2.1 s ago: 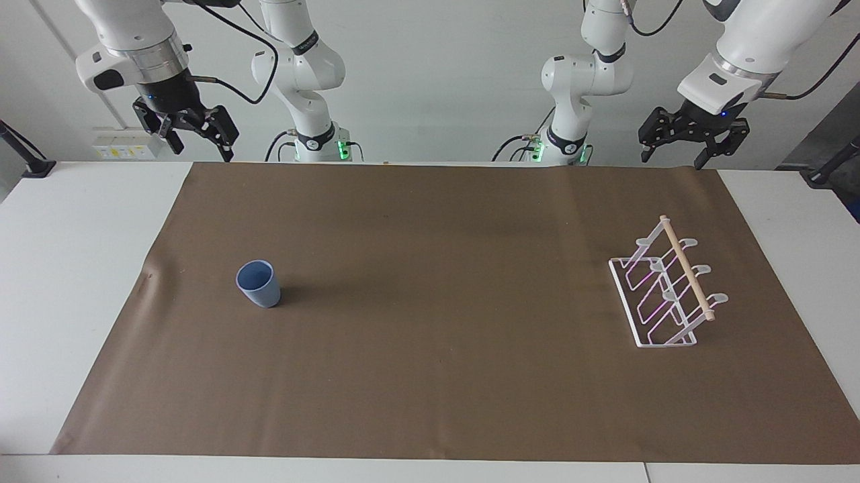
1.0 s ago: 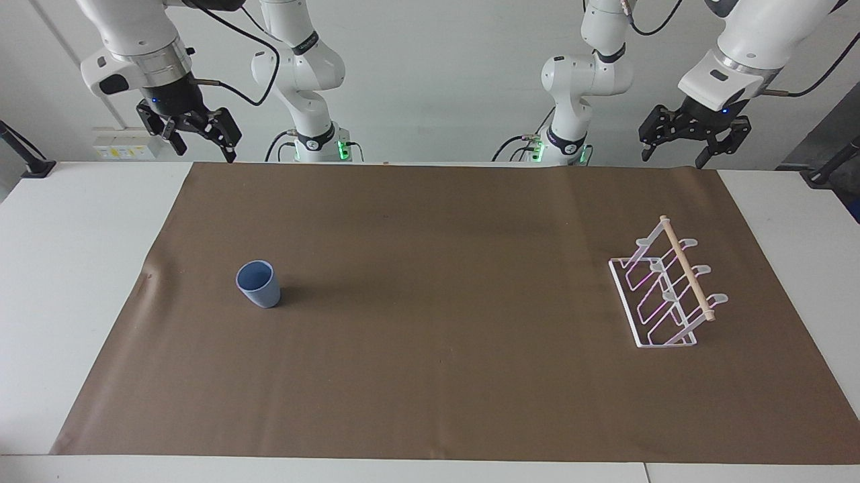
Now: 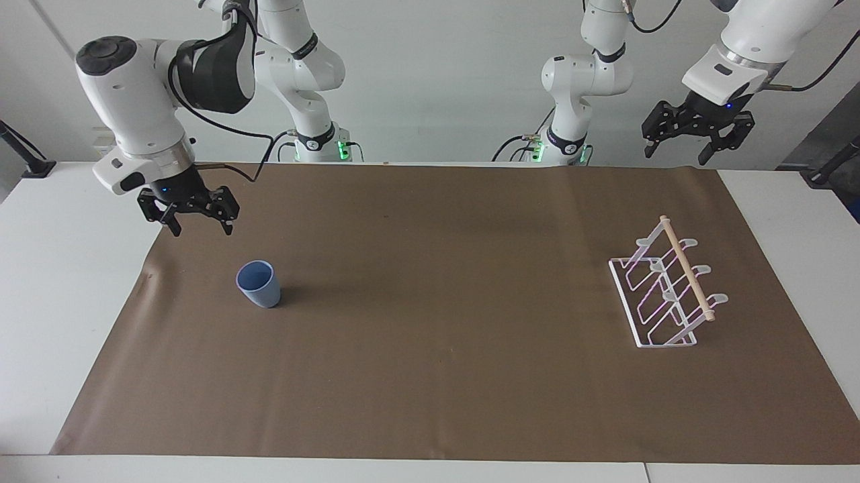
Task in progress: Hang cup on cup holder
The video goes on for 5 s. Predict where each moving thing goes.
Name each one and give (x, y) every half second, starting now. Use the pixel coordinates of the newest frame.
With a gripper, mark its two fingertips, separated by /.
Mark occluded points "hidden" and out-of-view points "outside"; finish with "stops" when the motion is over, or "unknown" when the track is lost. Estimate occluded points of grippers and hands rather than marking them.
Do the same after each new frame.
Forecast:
blue cup: (259, 283) (259, 283) (259, 283) (259, 283) (260, 283) (263, 277) (274, 257) (302, 227) (333, 195) (348, 175) (358, 151)
robot's left gripper: (651, 154)/(701, 160) (651, 153)/(701, 159) (651, 153)/(701, 159) (651, 153)/(701, 159) (651, 153)/(701, 159) (651, 153)/(701, 159) (651, 153)/(701, 159) (651, 153)/(701, 159) (651, 153)/(701, 159) (651, 153)/(701, 159) (618, 148)/(664, 153)
robot's right gripper: (179, 231)/(227, 230) (205, 265)/(249, 259) (215, 282)/(255, 275) (215, 288)/(254, 281) (234, 289)/(244, 287) (241, 283)/(243, 283) (253, 261)/(255, 261) (284, 236)/(286, 235) (317, 204)/(318, 202) (334, 189)/(335, 187) (343, 167)/(343, 165)

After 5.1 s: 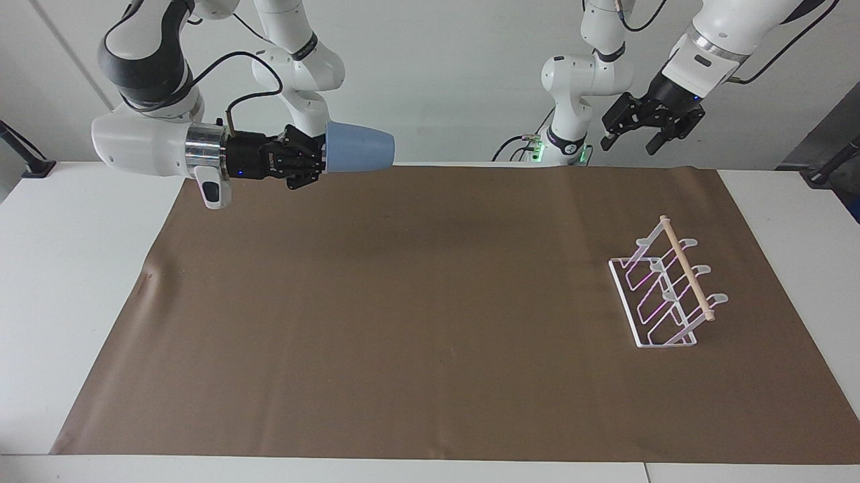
blue cup: (359, 148) (374, 148) (408, 156) (425, 163) (431, 165) (428, 165) (427, 163) (426, 162) (424, 161) (421, 161) (425, 167)
robot's left gripper: (608, 147)/(650, 151) (568, 147)/(582, 139) (513, 145)/(510, 123) (490, 159)/(479, 127) (472, 188)/(460, 152) (456, 187)/(444, 150) (440, 180)/(430, 144) (433, 179)/(425, 151) stops
robot's right gripper: (346, 165)/(346, 163) (366, 162)/(365, 161) (404, 172)/(404, 170) (419, 177)/(419, 175) (418, 177)/(418, 176) (415, 177)/(415, 176) (416, 175)/(416, 174) (415, 174)/(415, 173) (413, 175)/(413, 173) stops

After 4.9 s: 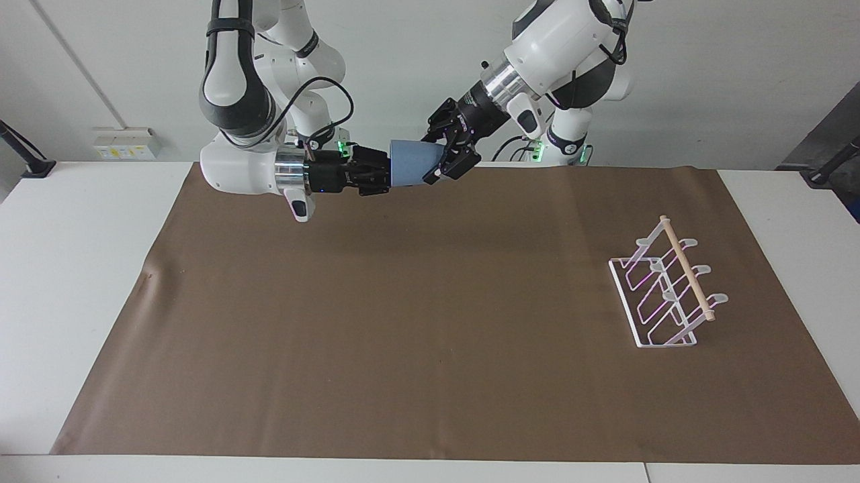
blue cup: (421, 162) (442, 181) (471, 205) (514, 224) (585, 241) (633, 251) (664, 263) (678, 275) (675, 285) (670, 293) (666, 295)
robot's left gripper: (428, 180)/(420, 152) (448, 196)/(439, 170) (481, 219)/(471, 196) (525, 235)/(518, 214) (599, 251)/(591, 230) (643, 264)/(639, 240) (674, 278)/(671, 251) (692, 289)/(687, 262) (687, 302)/(685, 274) (680, 309)/(679, 281) (676, 309)/(677, 281)
robot's right gripper: (413, 179)/(413, 168) (388, 182)/(388, 170) (341, 197)/(357, 179) (283, 223)/(318, 213) (240, 233)/(281, 229) (184, 216)/(227, 217) (174, 182)/(216, 188) stops

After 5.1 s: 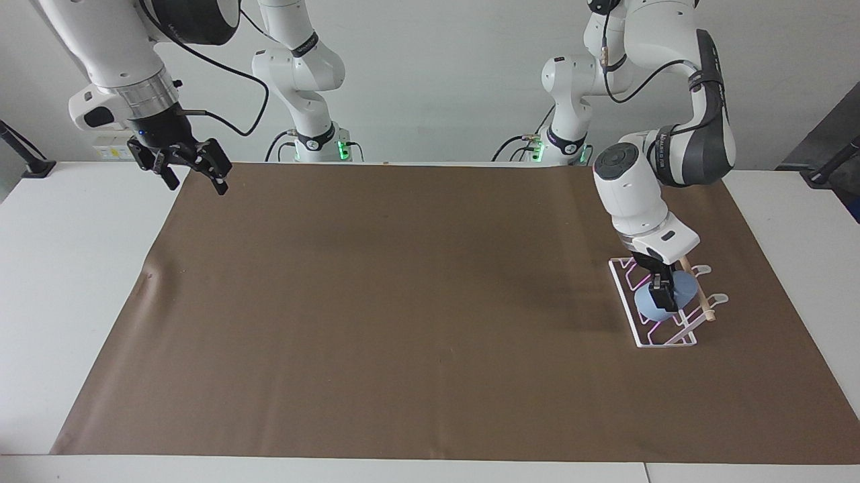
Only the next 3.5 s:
robot's left gripper: (676, 310)/(676, 280) (673, 311)/(674, 276) (660, 310)/(663, 277) (605, 299)/(624, 270) (626, 253)/(659, 230) (647, 209)/(693, 196) (673, 177)/(722, 176) (667, 157)/(717, 159)
robot's right gripper: (177, 186)/(222, 191) (177, 186)/(222, 191) (173, 186)/(219, 191) (174, 186)/(220, 191) (173, 186)/(218, 191) (170, 184)/(217, 190) (177, 167)/(225, 173) (178, 166)/(226, 172)

